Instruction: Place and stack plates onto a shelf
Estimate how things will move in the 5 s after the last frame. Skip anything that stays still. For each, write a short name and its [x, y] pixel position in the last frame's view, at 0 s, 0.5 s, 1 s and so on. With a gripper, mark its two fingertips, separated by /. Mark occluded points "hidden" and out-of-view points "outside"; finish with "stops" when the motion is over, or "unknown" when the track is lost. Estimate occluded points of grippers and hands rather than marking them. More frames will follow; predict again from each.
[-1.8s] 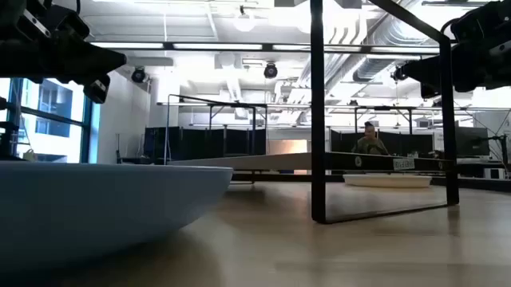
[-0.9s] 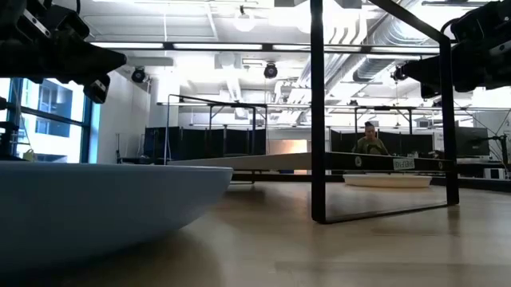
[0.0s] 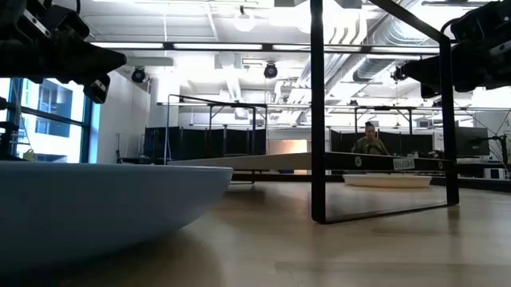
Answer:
cream plate: [387, 180] [387, 180] [387, 180] [387, 180] [387, 180] [387, 180] [387, 180] [387, 180] [387, 180] [384, 180] [372, 175]
robot's right gripper: [401, 72]/[401, 72] [401, 72]/[401, 72] [401, 72]/[401, 72] [401, 72]/[401, 72] outside [366, 23]/[366, 23] [314, 29]/[314, 29] [379, 141]/[397, 146] [405, 170]/[424, 177] [418, 184]/[426, 187] [410, 170]/[410, 170]

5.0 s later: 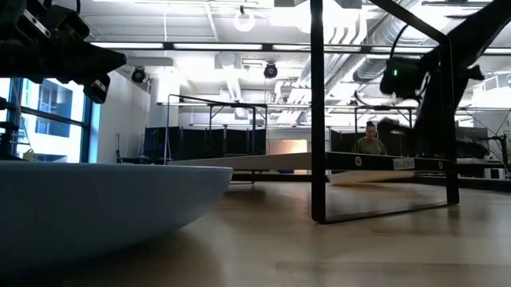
cream plate: [372, 175] [336, 118] [325, 120] [330, 138] [332, 140] stops
robot's right gripper: [410, 170]/[410, 170] [363, 111]/[363, 111] [339, 122]/[339, 122] [333, 141]/[333, 141] [335, 144]/[335, 144] [334, 143]/[335, 145] [342, 109]/[346, 115] [356, 88]/[361, 99] [324, 44]/[327, 56] [357, 37]/[358, 51] [358, 31]/[359, 45]

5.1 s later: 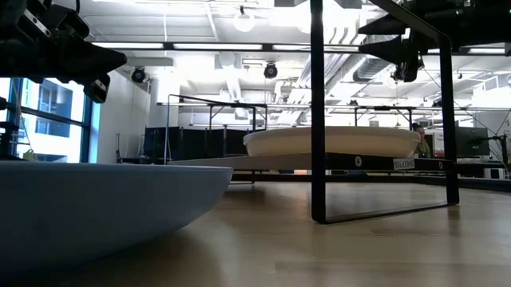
pale green plate: hidden hidden hidden hidden hidden hidden hidden hidden hidden [79, 143] [165, 70]
robot's left gripper: [126, 60]/[126, 60] [137, 24]/[136, 22] outside [107, 20]/outside [20, 117]/[34, 109] outside outside outside/[7, 184] outside [4, 133]/[4, 133] [120, 93]/[120, 93]
robot's right gripper: [358, 32]/[359, 47] [358, 33]/[359, 48] [358, 34]/[360, 49] [359, 35]/[360, 50] [359, 35]/[360, 50] [358, 41]/[360, 55] [358, 44]/[360, 58] stops

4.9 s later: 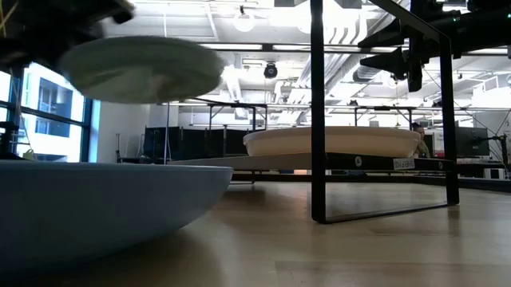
pale green plate: [141, 69] [259, 70] [288, 88] [317, 107] [334, 115] [332, 114] [331, 116] [334, 121] [334, 121] [338, 123] [340, 124]
robot's left gripper: [93, 95]/[93, 95] [210, 99]/[210, 99] [261, 115]/[261, 115] [268, 122]/[268, 122] [270, 121]/[271, 120] [276, 113]/[278, 112] [270, 111]/[281, 101] [231, 66]/[237, 49] [233, 94]/[233, 94] [244, 128]/[244, 128] [231, 70]/[231, 70]
robot's right gripper: [358, 46]/[360, 60] [358, 46]/[360, 60] [358, 46]/[360, 60] [358, 47]/[360, 61] [358, 48]/[360, 62] [358, 48]/[360, 62] [358, 48]/[360, 62] [358, 43]/[360, 57] [358, 46]/[360, 60] [358, 48]/[360, 63] [358, 35]/[360, 51]

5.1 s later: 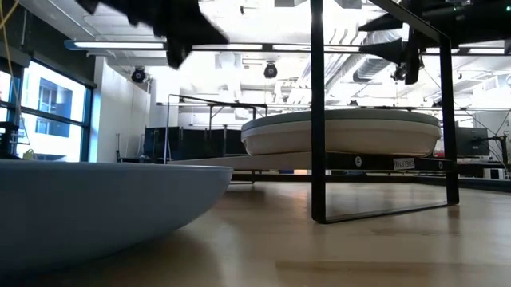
robot's left gripper: [228, 42]/[228, 42] [201, 9]/[201, 9] [199, 6]/[199, 6] [199, 6]/[199, 6] [199, 6]/[199, 6] [199, 6]/[199, 6] [199, 6]/[199, 6] [199, 7]/[199, 7] [201, 11]/[201, 11] outside outside
robot's right gripper: [359, 31]/[360, 46] [348, 13]/[348, 29] [348, 2]/[347, 20] outside outside outside outside outside outside [322, 8]/[322, 8] [304, 104]/[304, 104]

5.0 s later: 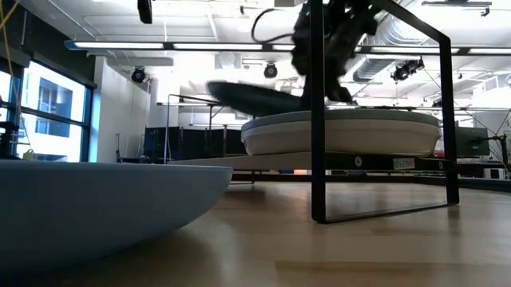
dark green plate: [262, 100] [238, 136] [237, 147] stops
robot's left gripper: outside outside outside outside outside outside outside outside [183, 33]/[185, 29] [127, 107]/[139, 105] [120, 137]/[127, 136]
robot's right gripper: [304, 104]/[304, 104] [286, 136]/[286, 136] [285, 138]/[286, 139] [291, 129]/[302, 139] [330, 97]/[338, 109] [321, 11]/[319, 32] [320, 9]/[318, 21] [320, 12]/[320, 13] [320, 13]/[320, 13] [321, 25]/[321, 25] [322, 29]/[322, 29]

